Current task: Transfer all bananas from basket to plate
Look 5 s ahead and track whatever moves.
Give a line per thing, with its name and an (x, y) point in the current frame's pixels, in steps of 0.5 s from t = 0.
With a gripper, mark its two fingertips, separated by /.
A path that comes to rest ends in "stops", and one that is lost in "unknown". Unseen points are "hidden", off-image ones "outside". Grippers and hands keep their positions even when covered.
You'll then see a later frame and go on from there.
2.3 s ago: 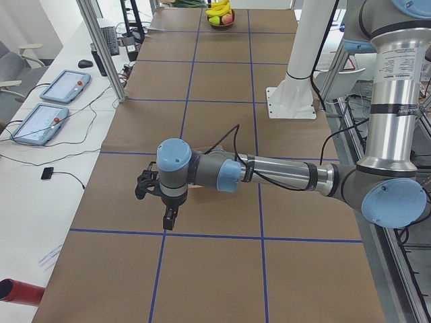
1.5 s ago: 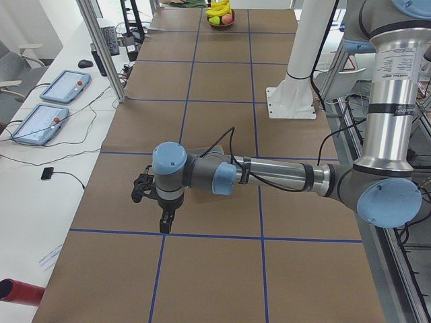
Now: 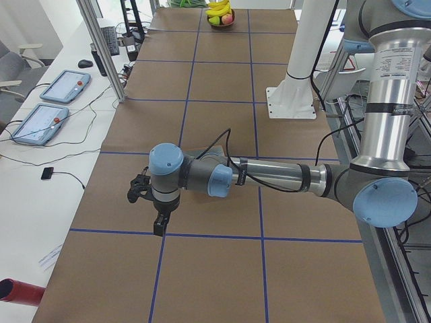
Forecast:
robot's right gripper: outside (214, 1)/outside (214, 2)/outside (213, 4)/outside (210, 6)/(209, 1) (211, 7)/(209, 2) (212, 8)/(210, 3) (213, 8)/(212, 4) (213, 8)/(212, 4) (210, 6)/(210, 3) (208, 3)/(207, 0)

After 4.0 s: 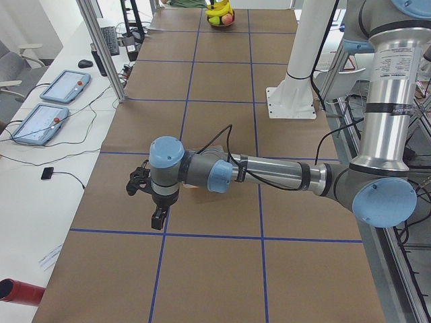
curved yellow banana: (220, 3) hidden hidden hidden (193, 3) (197, 18) (202, 35) (210, 44) (217, 51) (220, 49) (222, 47)
robot's left gripper: (159, 226)/(169, 204) (159, 227)/(169, 204) (160, 227)/(169, 204) (159, 226)/(169, 203) (156, 217)/(165, 194) (157, 170)/(162, 149) (171, 117)/(171, 98) (189, 86)/(187, 69) (200, 74)/(198, 56) (209, 67)/(208, 48) (215, 61)/(214, 42)
robot's right gripper: (213, 8)/(212, 4) (211, 6)/(210, 3) (208, 3)/(208, 0) outside (188, 1)/outside (187, 21)/(188, 19) (190, 36)/(192, 35) (195, 50)/(197, 49) (200, 55)/(202, 55) (202, 53)/(203, 54) (203, 50)/(204, 52)

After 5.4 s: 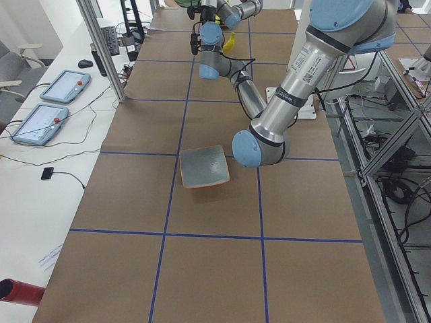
curved yellow banana: (224, 46) (225, 45) (225, 45) (225, 44) (225, 44) (218, 54) (207, 71) (198, 94) (192, 126) (194, 145) (199, 156)
robot's left gripper: (216, 59)/(216, 41) (217, 59)/(217, 40) (217, 57)/(217, 40) (217, 53)/(217, 46) (217, 54)/(216, 47) (216, 56)/(216, 49) (211, 70)/(209, 63) (202, 99)/(199, 93) (190, 134)/(189, 127) (192, 157)/(191, 150) (199, 164)/(198, 157)
robot's right gripper: (204, 48)/(205, 50) (204, 46)/(205, 49) (204, 46)/(205, 49) (205, 46)/(206, 49) (203, 45)/(204, 48) (201, 39)/(204, 46) (193, 32)/(197, 38) (191, 31)/(194, 33) (190, 34)/(192, 33) stops

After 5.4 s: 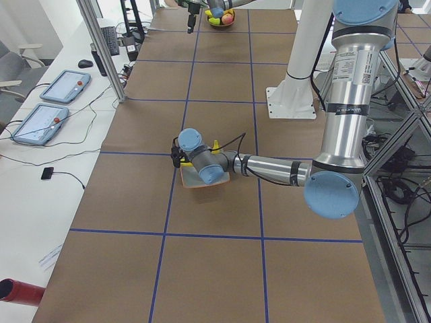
robot's left gripper: (203, 166)/(201, 159) (201, 170)/(199, 155) (185, 174)/(183, 154) (168, 182)/(168, 160) (151, 192)/(156, 169) (149, 189)/(154, 166) (148, 187)/(154, 164) (148, 185)/(154, 163) (148, 184)/(154, 162) stops
robot's right gripper: (189, 33)/(191, 32) (188, 32)/(190, 31) (185, 24)/(186, 21) (194, 17)/(194, 12) (203, 12)/(203, 4) (203, 11)/(205, 3) (205, 19)/(206, 9) (206, 17)/(208, 7) (208, 16)/(209, 6) stops

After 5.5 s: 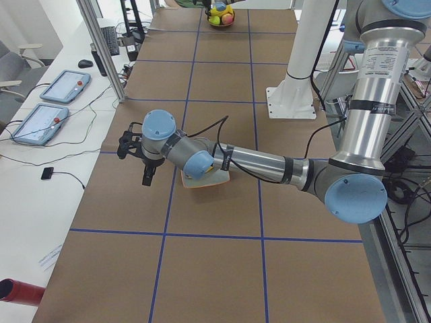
yellow banana: (218, 11) (209, 7) (200, 4) (191, 1) (195, 20) (199, 40) (203, 56) (204, 59) (206, 62) (207, 61) (209, 58)
robot's left gripper: (147, 181)/(154, 159) (146, 180)/(152, 158) (146, 181)/(152, 159) (150, 172)/(156, 151) (164, 137)/(164, 118) (181, 108)/(179, 91) (191, 94)/(187, 77) (196, 85)/(192, 69) (197, 81)/(194, 63) (200, 75)/(197, 57) (202, 68)/(200, 49)
robot's right gripper: (210, 15)/(211, 11) (208, 13)/(209, 9) (206, 1)/outside (188, 3)/outside (183, 23)/(184, 20) (184, 44)/(187, 41) (187, 60)/(191, 57) (187, 69)/(193, 66) (188, 68)/(193, 66) (190, 64)/(195, 62) (191, 62)/(196, 60)

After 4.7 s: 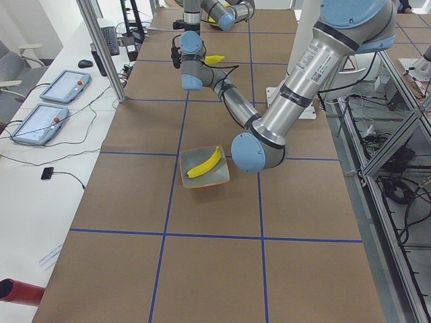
robot's left gripper: (201, 72)/(198, 54) (203, 68)/(200, 49) (206, 64)/(203, 46) (215, 62)/(211, 43) (218, 61)/(215, 44) (216, 61)/(213, 47) (216, 58)/(213, 47) (216, 57)/(214, 48) (216, 57)/(214, 49) (215, 59)/(213, 51) (207, 77)/(204, 70)
robot's right gripper: (190, 64)/(195, 62) (192, 60)/(197, 59) (192, 58)/(197, 57) (192, 58)/(197, 57) (192, 58)/(197, 57) (192, 57)/(197, 56) (192, 57)/(197, 56) (193, 57)/(197, 56) (190, 56)/(199, 55) (186, 53)/(198, 52) (176, 38)/(188, 38)

